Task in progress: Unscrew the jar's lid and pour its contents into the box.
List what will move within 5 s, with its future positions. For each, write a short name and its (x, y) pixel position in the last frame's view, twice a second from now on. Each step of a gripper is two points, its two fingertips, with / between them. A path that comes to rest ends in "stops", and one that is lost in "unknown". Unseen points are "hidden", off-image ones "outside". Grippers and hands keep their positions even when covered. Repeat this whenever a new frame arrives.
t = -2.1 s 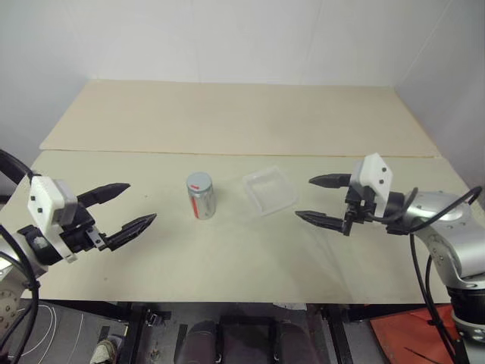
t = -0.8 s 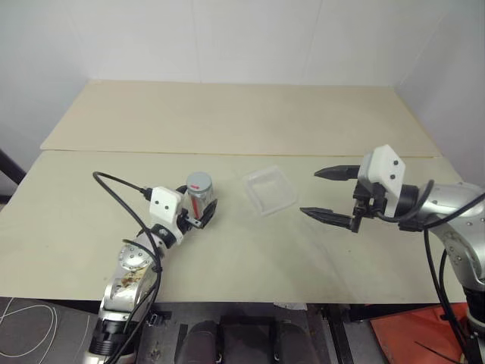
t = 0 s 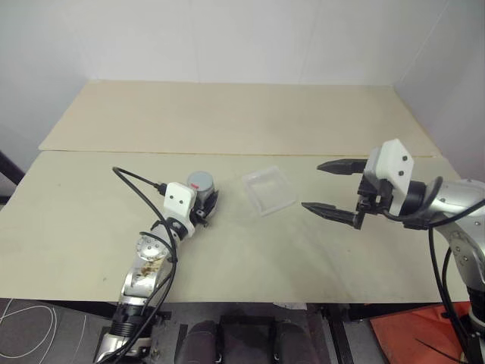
silver jar with red stripe: (202, 198) (211, 174) (230, 178) (229, 179) (227, 179) (222, 184) (215, 188) (216, 188) (222, 188) (221, 187) (210, 189)
grey lid with red arrow: (199, 182) (206, 156) (227, 156) (227, 157) (226, 158) (220, 162) (213, 165) (215, 165) (221, 167) (220, 167) (208, 168)
left gripper: (219, 190)/(199, 181) (231, 178)/(215, 163) (248, 188)/(242, 168) (248, 189)/(244, 169) (249, 189)/(244, 169) (243, 195)/(240, 174) (237, 200)/(238, 178) (236, 200)/(237, 178) (241, 201)/(241, 179) (239, 201)/(240, 179) (230, 203)/(230, 181)
right gripper: (301, 204)/(317, 168) (255, 188)/(270, 148) (221, 174)/(235, 136) (214, 173)/(226, 140) (208, 171)/(218, 145) (219, 179)/(224, 147) (233, 186)/(234, 149) (229, 183)/(236, 145) (206, 177)/(222, 140) (193, 179)/(210, 144) (219, 166)/(237, 136)

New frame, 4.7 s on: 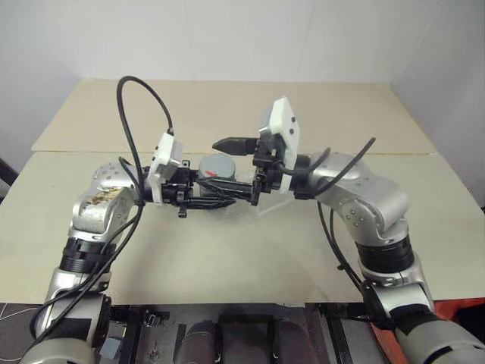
silver jar with red stripe: (218, 188) (205, 190) (211, 184) (216, 182) (216, 181) (214, 180) (213, 182) stops
grey lid with red arrow: (217, 168) (202, 168) (208, 160) (213, 159) (213, 157) (212, 156) (211, 159) (211, 161) (214, 161) (215, 162) (233, 135)
left gripper: (236, 202)/(237, 180) (226, 203)/(226, 181) (233, 193)/(230, 171) (238, 193)/(235, 172) (238, 192)/(234, 171) (236, 191)/(233, 170) (235, 193)/(233, 172) (236, 195)/(233, 174) stops
right gripper: (195, 180)/(211, 146) (235, 156)/(254, 129) (228, 171)/(242, 133) (194, 171)/(210, 136) (194, 173)/(211, 137) (206, 174)/(220, 138) (225, 167)/(241, 134) (234, 166)/(249, 134) (211, 175)/(225, 139) (200, 176)/(212, 145) (216, 145)/(228, 123)

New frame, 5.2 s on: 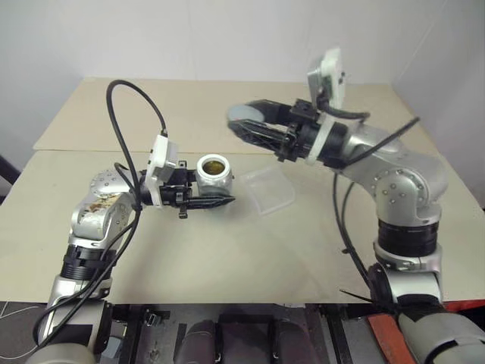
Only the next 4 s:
silver jar with red stripe: (215, 184) (229, 168) (246, 151) (262, 155) (271, 148) (228, 125) (204, 165) (207, 184) (202, 188)
grey lid with red arrow: (246, 117) (286, 153) (310, 185) (329, 210) (329, 210) (329, 210) (324, 208) (324, 208) hidden
left gripper: (236, 199)/(234, 177) (249, 175)/(245, 160) (267, 152)/(259, 144) (281, 153)/(274, 148) (291, 147)/(283, 143) (233, 110)/(238, 130) (221, 165)/(199, 156) (222, 181)/(202, 173) (205, 211)/(186, 185)
right gripper: (227, 124)/(239, 106) (262, 145)/(278, 128) (277, 160)/(294, 142) (292, 180)/(308, 161) (289, 192)/(305, 172) (294, 191)/(311, 168) (296, 193)/(313, 168) (295, 196)/(311, 170) (296, 201)/(311, 175)

